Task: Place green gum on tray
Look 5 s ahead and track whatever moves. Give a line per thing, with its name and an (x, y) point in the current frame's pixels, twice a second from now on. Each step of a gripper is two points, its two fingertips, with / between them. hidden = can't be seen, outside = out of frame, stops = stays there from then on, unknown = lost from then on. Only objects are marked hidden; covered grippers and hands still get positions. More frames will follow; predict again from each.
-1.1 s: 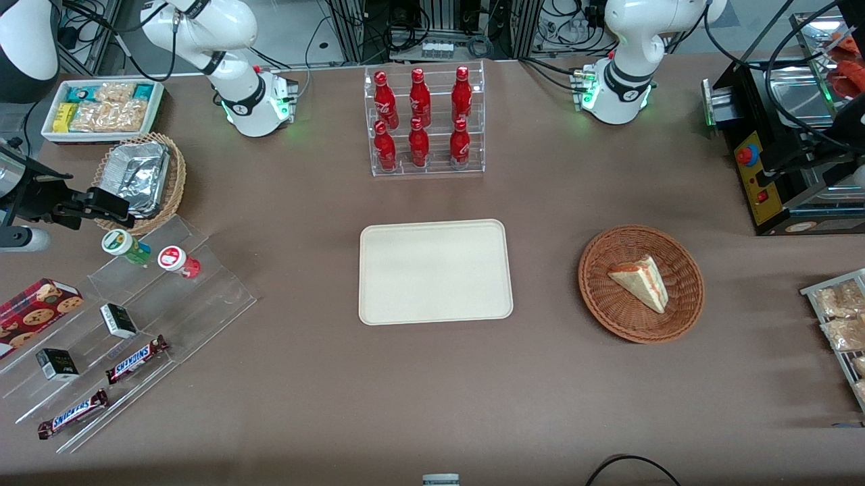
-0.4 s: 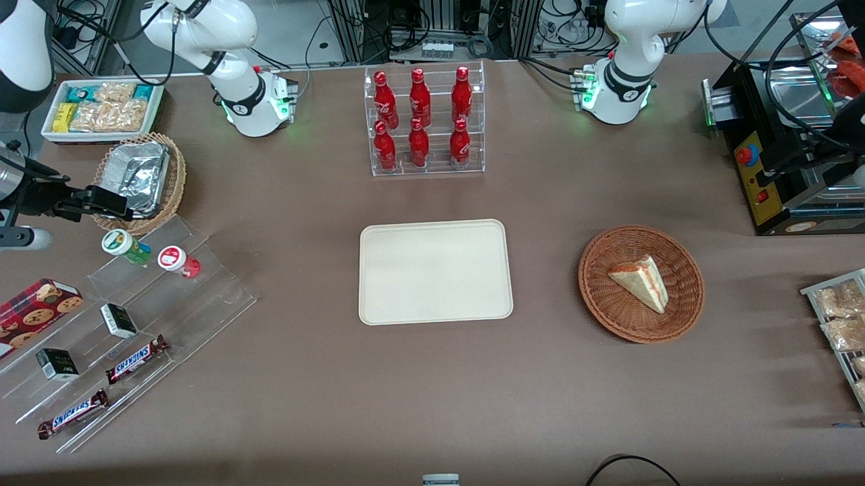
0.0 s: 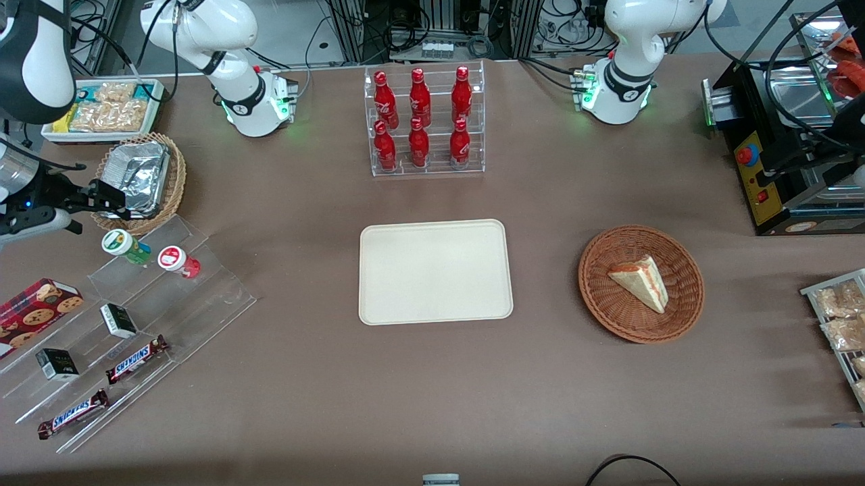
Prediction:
green gum canister with white lid: (126, 246) (126, 246) (126, 246) (126, 246) (124, 245) (126, 241) (165, 232) (258, 233) (342, 243) hidden hidden
gripper: (83, 230)/(128, 218) (86, 244)/(128, 224) (94, 253)/(134, 231) (95, 256)/(134, 236) (106, 255)/(130, 242) (96, 249)/(121, 234) (140, 238)/(167, 224) (236, 234)/(263, 227) (333, 243)/(359, 242) (400, 256)/(423, 258) (415, 257)/(437, 261)

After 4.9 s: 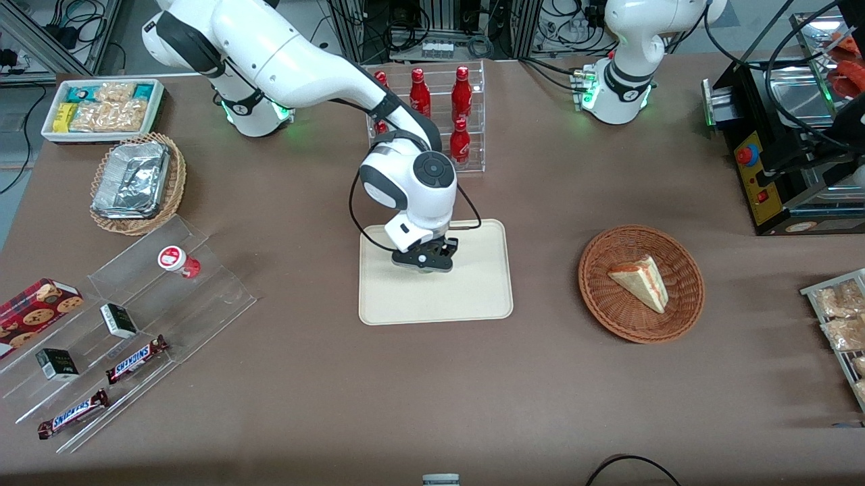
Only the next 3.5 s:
gripper: (413, 257)/(436, 260) (418, 258)/(441, 261) (407, 261)/(444, 267) (349, 239)/(392, 247) (239, 211)/(287, 217) (142, 199)/(191, 204) (83, 203)/(133, 206) (76, 204)/(125, 207)

